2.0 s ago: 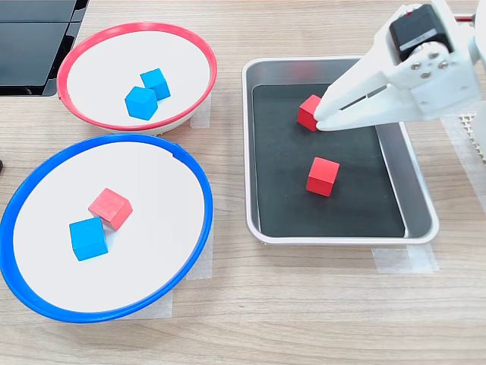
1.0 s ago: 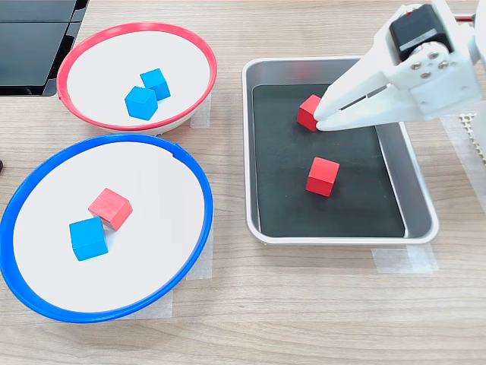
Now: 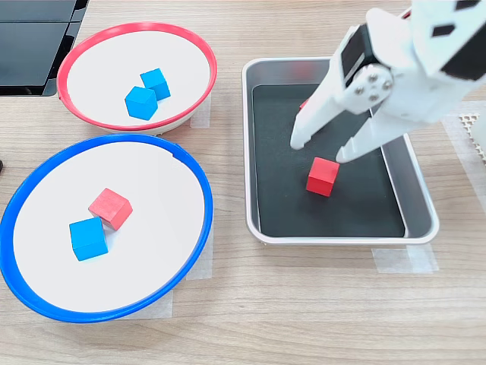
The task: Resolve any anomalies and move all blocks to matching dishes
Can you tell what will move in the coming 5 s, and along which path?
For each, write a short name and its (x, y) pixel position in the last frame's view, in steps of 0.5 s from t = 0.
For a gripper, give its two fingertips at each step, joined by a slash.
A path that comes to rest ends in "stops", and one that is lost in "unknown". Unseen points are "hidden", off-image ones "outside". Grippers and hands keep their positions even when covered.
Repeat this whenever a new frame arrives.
red cube: (323, 176) (340, 179) (267, 114) (175, 73) (163, 100) stops
blue cube: (155, 84) (155, 84) (155, 84) (155, 84) (153, 82) (153, 82) (153, 82) (155, 80) (156, 77) (135, 114) (155, 228)
gripper: (329, 150)/(304, 141) (341, 183)/(324, 180) (268, 115)/(266, 115) (181, 80)/(179, 79) (187, 81)/(161, 79) (169, 58)/(144, 55) (165, 73)/(146, 72) (165, 83)/(147, 84) (157, 63)/(156, 63) (147, 136)/(145, 137) (168, 225)/(140, 234)

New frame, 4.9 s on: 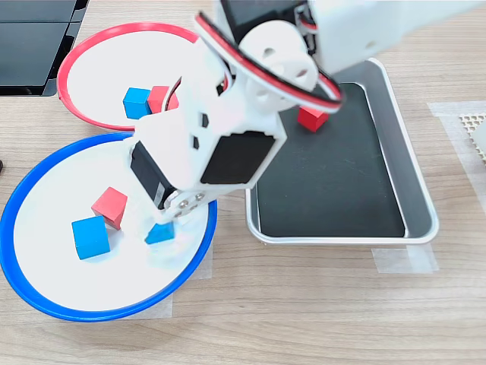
red cube: (112, 208) (110, 208) (110, 208) (110, 208) (111, 199) (126, 158) (141, 117) (154, 85) (159, 86) (167, 86) (173, 82)
blue cube: (159, 229) (137, 224) (136, 226) (131, 237) (128, 243) stops
blue cube: (138, 103) hidden hidden hidden hidden hidden hidden (136, 104) (138, 104) (139, 105) (128, 93)
gripper: (174, 218)/(154, 226) (145, 210)/(100, 207) (140, 180)/(97, 171) (124, 211)/(93, 201) (123, 210)/(120, 209) (132, 108)/(130, 107) (167, 41)/(161, 40) (147, 45)/(134, 47) (130, 81)/(123, 87) (132, 100)/(121, 113) (155, 105)/(154, 107)

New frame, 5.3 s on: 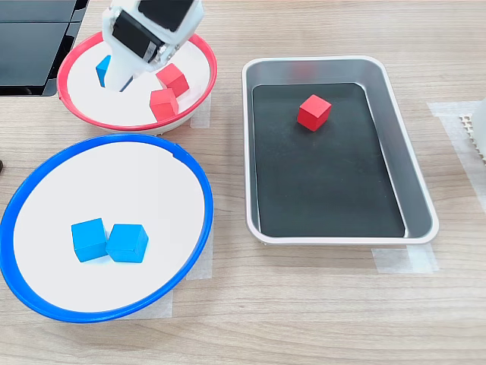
red cube: (314, 113) (314, 113) (314, 113) (314, 113) (314, 113) (314, 113) (252, 92) (176, 66) (144, 88) (136, 102) (136, 102)
blue cube: (113, 73) (134, 92) (122, 189) (108, 218) stops
blue cube: (90, 240) (90, 240) (84, 242) (80, 243) stops
gripper: (134, 80)/(133, 81) (148, 103)/(146, 103) (151, 177)/(131, 176) (204, 133)/(174, 131) (319, 77)/(293, 85) (322, 101)/(304, 113) (316, 107)/(315, 108) (199, 61)/(197, 61) (124, 81)/(108, 78) (164, 30)/(164, 29) (316, 98)/(316, 98)

